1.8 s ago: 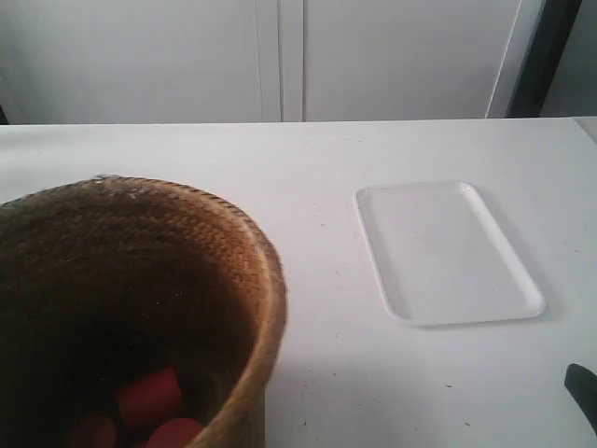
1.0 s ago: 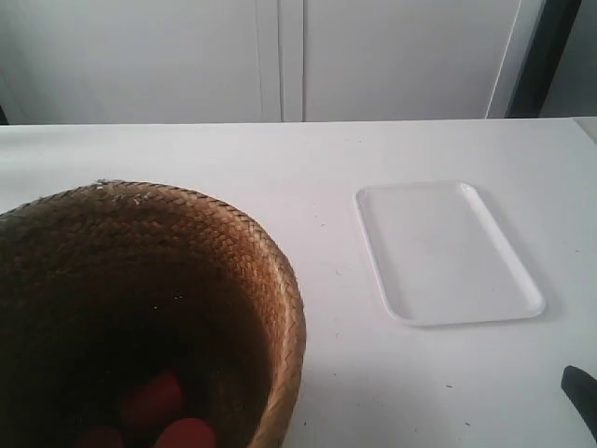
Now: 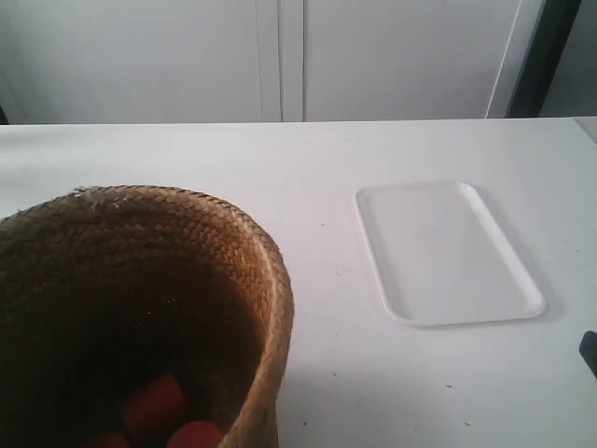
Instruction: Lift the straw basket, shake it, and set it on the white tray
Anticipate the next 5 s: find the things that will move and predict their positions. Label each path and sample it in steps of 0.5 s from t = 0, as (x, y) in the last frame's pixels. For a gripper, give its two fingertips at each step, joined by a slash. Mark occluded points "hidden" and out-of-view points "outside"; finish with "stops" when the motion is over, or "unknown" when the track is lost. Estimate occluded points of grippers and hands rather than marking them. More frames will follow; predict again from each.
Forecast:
brown straw basket: (116, 381) (129, 399) (146, 409) (148, 409) (150, 410) (153, 411) (162, 409) (114, 250) (160, 238) (239, 285) (248, 297)
large red cylinder: (196, 442) hidden hidden hidden hidden hidden hidden (84, 117) (192, 240) (312, 305) (328, 301)
red cylinder: (154, 407) (185, 436) (194, 440) (196, 441) (197, 441) (198, 442) (195, 442) (132, 209) (194, 184) (298, 259) (297, 259)
red cylinder: (106, 446) (127, 446) (135, 446) (136, 446) (137, 446) (138, 446) hidden (21, 65) (134, 209) (247, 285) (244, 286)
red cylinder: hidden hidden hidden hidden hidden hidden hidden (5, 114) (127, 263) (244, 343) (271, 366)
thin red cylinder: hidden hidden hidden hidden hidden hidden hidden (21, 166) (160, 289) (271, 327) (274, 323)
robot's left gripper: outside outside outside outside outside outside outside outside outside (7, 149)/(21, 151) (11, 159)/(25, 163)
robot's right gripper: (559, 370)/outside outside (542, 369)/(546, 369) (591, 271)/(592, 272) (408, 311)/(427, 313) (225, 341)/(294, 353) (278, 359)/(308, 352) (243, 280)/(255, 277) (304, 185)/(317, 177) (368, 250)/(379, 243) (378, 240)/(390, 234)

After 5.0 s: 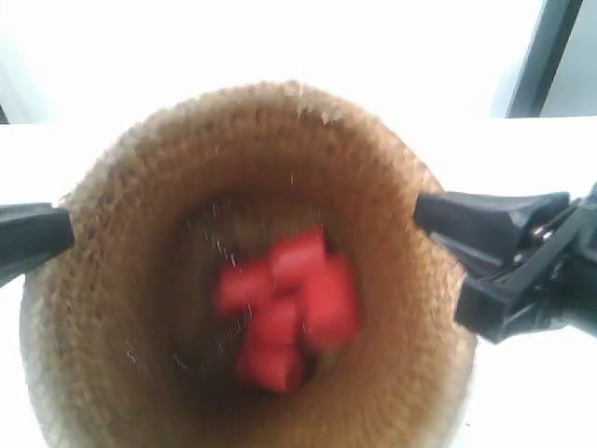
brown straw basket: (248, 297) (264, 253) (280, 208) (287, 189) (293, 201) (352, 173) (450, 136) (482, 161) (505, 177) stops
large red cylinder: (328, 301) (335, 285) (341, 268) (314, 279) (290, 305) (370, 278) (461, 249) hidden hidden hidden hidden
red cylinder: (297, 259) (304, 246) (311, 233) (310, 237) (332, 254) (425, 242) (512, 223) hidden hidden hidden hidden
red cylinder: (244, 286) (250, 259) (255, 232) (247, 216) (262, 223) (356, 226) (446, 214) hidden hidden hidden hidden
red cylinder: (271, 366) (265, 343) (259, 321) (231, 301) (227, 287) (323, 266) (416, 247) hidden hidden hidden hidden
thin red cylinder: (274, 323) (276, 295) (279, 267) (230, 240) (193, 235) (299, 241) (392, 228) hidden hidden hidden hidden
robot's left gripper: (11, 159)/(25, 163) (5, 148)/(19, 151) (15, 152)/(28, 156) (11, 147)/(23, 151) (16, 176)/(27, 180) outside outside (341, 5)/(354, 1) (347, 38)/(352, 38) (323, 34)/(382, 29) outside
robot's right gripper: (378, 240)/(390, 234) (358, 223)/(370, 217) (365, 240)/(377, 232) (391, 247)/(404, 240) (393, 259)/(405, 251) outside outside (557, 62)/(573, 61) (583, 84)/outside (527, 83)/outside outside

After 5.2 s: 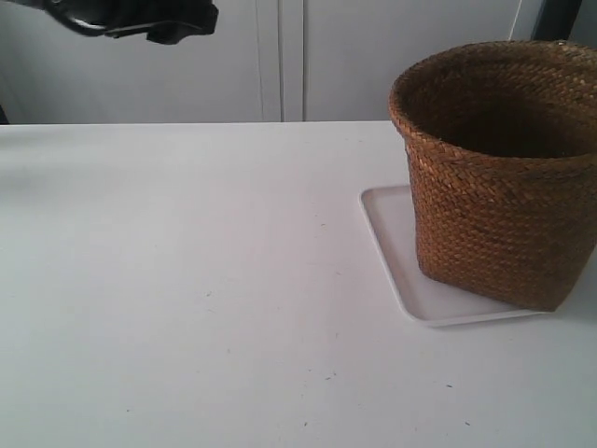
robot's left gripper: outside outside outside (4, 249)/(56, 305) outside/(48, 296) outside outside stops
robot's right gripper: outside outside outside outside outside outside outside outside outside (579, 366)/outside outside

